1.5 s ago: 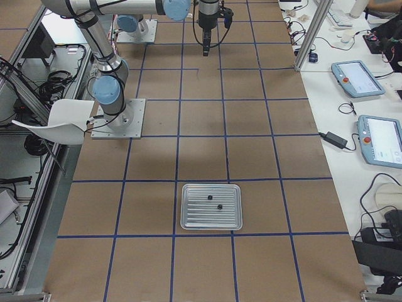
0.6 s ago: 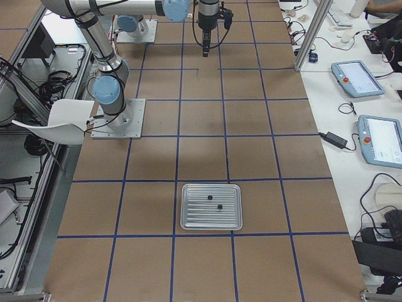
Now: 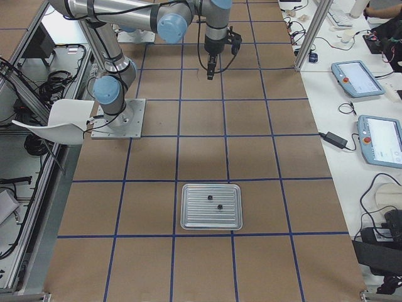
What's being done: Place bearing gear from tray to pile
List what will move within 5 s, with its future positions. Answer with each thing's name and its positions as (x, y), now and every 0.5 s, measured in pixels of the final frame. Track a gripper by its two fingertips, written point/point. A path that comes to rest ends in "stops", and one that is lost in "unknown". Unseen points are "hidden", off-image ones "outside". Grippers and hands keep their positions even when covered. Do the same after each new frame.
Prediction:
small black bearing gear: (210, 198) (210, 198) (210, 198) (210, 198) (210, 198) (210, 198) (210, 197) (210, 197) (215, 177) (226, 135) (236, 92)
robot's right gripper: (212, 64)/(210, 78) (218, 106)/(219, 123) (218, 152)/(223, 170) (211, 175)/(217, 192) (209, 187)/(214, 202) (207, 191)/(211, 203) (206, 192)/(211, 203) (207, 196)/(209, 200) (216, 175)/(218, 180) (237, 118)/(238, 122) (229, 72)/(229, 75)

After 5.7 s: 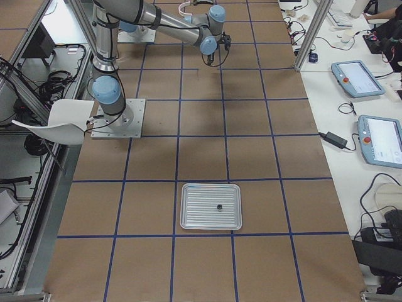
robot's left gripper: outside outside outside outside outside (218, 21)/(217, 29) (213, 38)/(212, 47) (211, 50)/(212, 60) (208, 57)/(209, 67) (208, 59)/(209, 68) (208, 60)/(209, 67)
robot's right gripper: (207, 61)/(207, 64) (206, 63)/(206, 66) (210, 57)/(211, 67) (224, 65)/(224, 77) (229, 99)/(229, 113) (223, 141)/(223, 159) (228, 178)/(228, 197) (225, 191)/(225, 208) (222, 198)/(221, 214) (218, 202)/(218, 213) (218, 206)/(218, 211)

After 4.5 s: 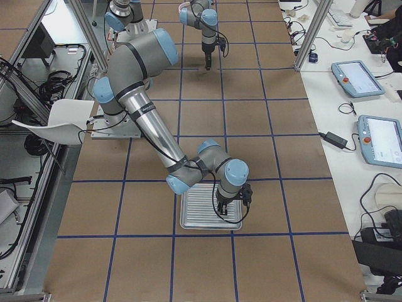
small black bearing gear: (220, 206) (223, 200) (226, 193) (237, 152) (236, 101) (227, 64) (220, 65) (213, 65) (207, 66) stops
robot's left gripper: (208, 59)/(209, 68) (208, 60)/(209, 67) (208, 62)/(209, 66) (210, 59)/(211, 61) (218, 36)/(218, 39) (218, 17)/(218, 19) (213, 7)/(213, 9) (208, 6)/(208, 8) (212, 2)/(212, 8) (219, 6)/(220, 13) (221, 28)/(223, 36)
robot's right gripper: (218, 202)/(218, 213) (218, 206)/(218, 211) (221, 195)/(221, 200) (236, 146)/(237, 150) (239, 94)/(239, 98) (226, 58)/(225, 61) (210, 59)/(209, 62) (207, 62)/(207, 65) (207, 60)/(205, 65) (216, 53)/(214, 64) (221, 49)/(220, 62)

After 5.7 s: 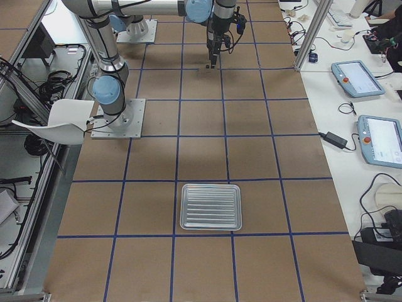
robot's left gripper: (212, 57)/(214, 66) (209, 61)/(211, 68) (210, 64)/(210, 67) (214, 57)/(214, 60) (220, 26)/(220, 29) (214, 6)/(214, 8) (209, 6)/(209, 9) (208, 9)/(208, 11) (213, 2)/(212, 7) outside outside

